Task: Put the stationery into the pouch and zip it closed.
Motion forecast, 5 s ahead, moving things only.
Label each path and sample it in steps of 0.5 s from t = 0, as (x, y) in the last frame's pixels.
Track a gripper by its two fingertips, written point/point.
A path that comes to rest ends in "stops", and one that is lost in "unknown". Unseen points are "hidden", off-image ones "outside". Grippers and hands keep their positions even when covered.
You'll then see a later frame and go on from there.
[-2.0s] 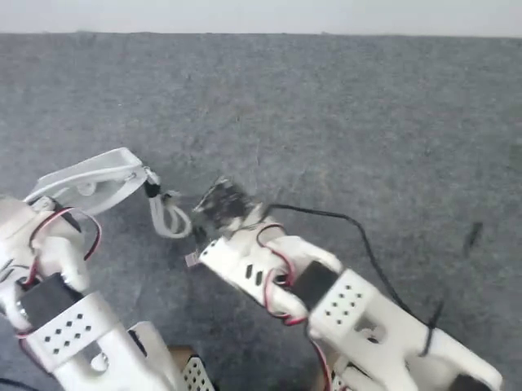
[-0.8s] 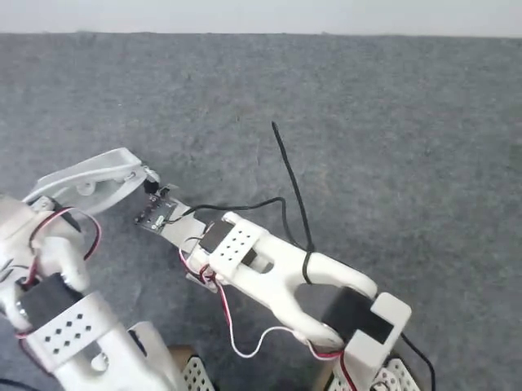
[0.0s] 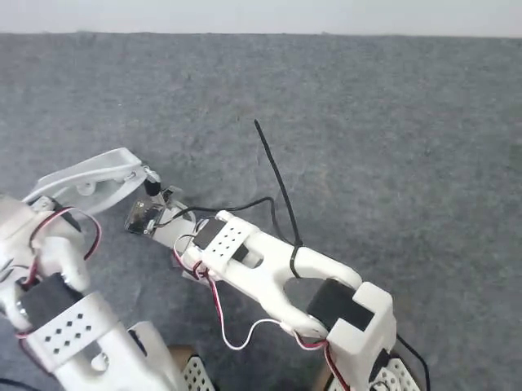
white mesh zipper pouch: (86, 185) (86, 185) (86, 185) (86, 185) (86, 185) (90, 182) (110, 171) (138, 165) (155, 164) (170, 164) (170, 164)
lilac eraser: hidden hidden hidden hidden hidden hidden hidden hidden hidden (209, 200) (197, 195)
left gripper: (54, 206)/(60, 206) (54, 206)/(60, 206) (54, 205)/(60, 205) (54, 205)/(60, 205) (54, 205)/(60, 205) (57, 202)/(63, 202) (73, 191)/(79, 191) (105, 188)/(110, 187) (120, 187)/(126, 186) (131, 186)/(137, 185) (131, 186)/(137, 185)
right gripper: (200, 263)/(209, 248) (203, 258)/(213, 244) (228, 244)/(239, 231) (222, 244)/(234, 231) (221, 249)/(232, 237) (221, 248)/(232, 235) (212, 226)/(224, 213) (203, 217)/(216, 204) (197, 209)/(214, 195) (193, 200)/(214, 187) (180, 195)/(201, 179)

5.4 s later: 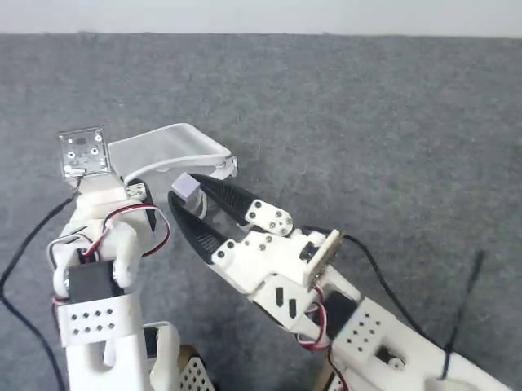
white mesh zipper pouch: (170, 164) (170, 164) (170, 164) (170, 164) (169, 164) (167, 164) (164, 165) (155, 169) (149, 172) (140, 174) (136, 175)
lilac eraser: (188, 191) (176, 167) (180, 160) (188, 164) (192, 166) (189, 167) (185, 170) (174, 178) (167, 181) (159, 183) (155, 183)
left gripper: (131, 186)/(137, 185) (131, 186)/(137, 185) (131, 186)/(137, 185) (131, 186)/(137, 185) (130, 186)/(136, 185) (128, 186)/(134, 185) (125, 187)/(130, 187) (116, 191)/(122, 191) (110, 194)/(115, 193) (100, 194)/(106, 194) (95, 195)/(100, 194)
right gripper: (170, 191)/(191, 173) (162, 165)/(180, 152) (166, 157)/(184, 146) (170, 159)/(196, 139) (177, 165)/(208, 139) (189, 176)/(219, 151) (198, 186)/(228, 162) (198, 194)/(226, 171) (201, 202)/(227, 179) (200, 205)/(223, 182) (191, 207)/(212, 181)

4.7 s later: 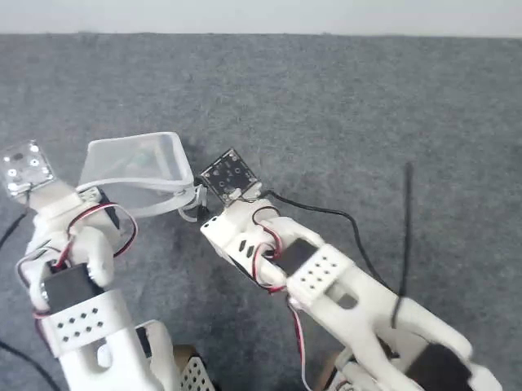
white mesh zipper pouch: (136, 175) (136, 175) (136, 175) (136, 175) (136, 176) (143, 172) (151, 172) (189, 173) (245, 186) (262, 207) (277, 202)
left gripper: (95, 195)/(100, 194) (95, 195)/(100, 194) (95, 195)/(100, 194) (95, 195)/(100, 194) (95, 195)/(100, 194) (109, 190)/(115, 189) (116, 187)/(122, 187) (134, 168)/(178, 173) (177, 191)/(240, 203) (144, 187)/(212, 209) (172, 191)/(231, 223)
right gripper: (198, 206)/(219, 182) (187, 208)/(207, 181) (184, 206)/(197, 180) (183, 207)/(195, 182) (194, 211)/(200, 200) (194, 231)/(197, 225) (198, 235)/(201, 229) (209, 256)/(210, 248) (207, 254)/(212, 245) (210, 248)/(217, 239) (228, 238)/(235, 227)

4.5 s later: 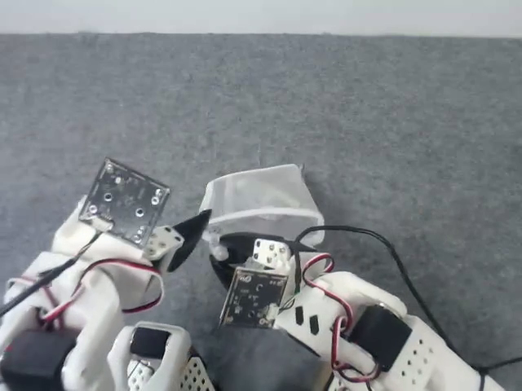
white mesh zipper pouch: (262, 207) (277, 202) (292, 197) (294, 195) (294, 195) (290, 183) (282, 163) (276, 154) (274, 150) (274, 148) (277, 144)
left gripper: (144, 187)/(212, 209) (172, 191)/(231, 223) (201, 195)/(249, 236) (212, 199)/(257, 245) (243, 193)/(272, 244) (252, 189)/(263, 217) (245, 187)/(252, 195) (241, 182)/(250, 189) (241, 180)/(250, 186) stops
right gripper: (210, 248)/(217, 239) (228, 238)/(235, 227) (247, 228)/(253, 215) (256, 219)/(264, 206) (257, 218)/(265, 205) (261, 213)/(269, 200) (263, 196)/(274, 184) (265, 173)/(277, 162) (270, 154)/(283, 143) (278, 148)/(292, 136) (291, 138)/(305, 126)

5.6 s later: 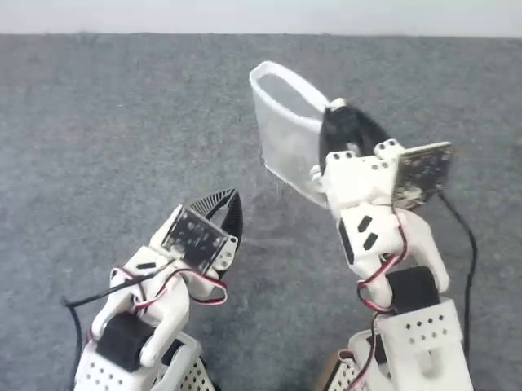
white mesh zipper pouch: (295, 133) (260, 149) (248, 174) (235, 181) (228, 182) (224, 184) (223, 185) (222, 185) (222, 185) (225, 185) (228, 185)
left gripper: (233, 189)/(237, 191) (225, 188)/(266, 207) (213, 191)/(267, 218) (197, 188)/(252, 209) (195, 184)/(236, 195) (198, 181)/(219, 181) (197, 180)/(214, 178) (195, 179)/(211, 177) (195, 179)/(210, 177) (200, 180)/(215, 178) (204, 181)/(220, 179)
right gripper: (327, 108)/(343, 103) (270, 146)/(285, 135) (243, 165)/(255, 151) (243, 183)/(255, 169) (239, 194)/(251, 181) (234, 203)/(244, 190) (228, 205)/(244, 187) (223, 205)/(245, 181) (215, 200)/(232, 175) (223, 182)/(237, 161) (231, 163)/(242, 147)

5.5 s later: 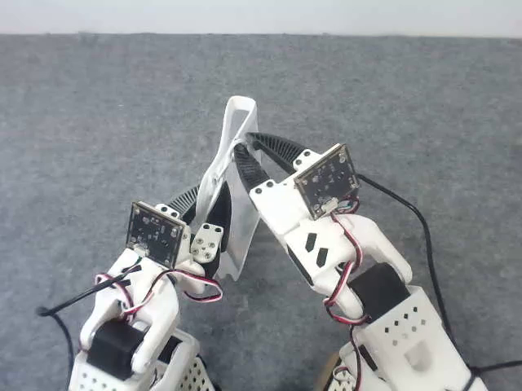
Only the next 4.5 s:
white mesh zipper pouch: (232, 185) (234, 182) (237, 180) (237, 176) (237, 176) (231, 186) (228, 188) (226, 186) (263, 177) (299, 168)
left gripper: (209, 182)/(225, 181) (210, 182)/(228, 182) (212, 182)/(230, 184) (214, 182)/(250, 193) (210, 179)/(230, 180) (206, 184)/(219, 186) (203, 184)/(216, 187) (201, 182)/(214, 185) (193, 182)/(220, 188) (185, 182)/(226, 190)
right gripper: (238, 144)/(247, 134) (246, 137)/(255, 127) (254, 129)/(263, 120) (255, 132)/(263, 123) (253, 135)/(261, 126) (246, 129)/(254, 119) (240, 115)/(249, 105) (235, 99)/(245, 90) (252, 99)/(261, 93) (270, 99)/(277, 95)

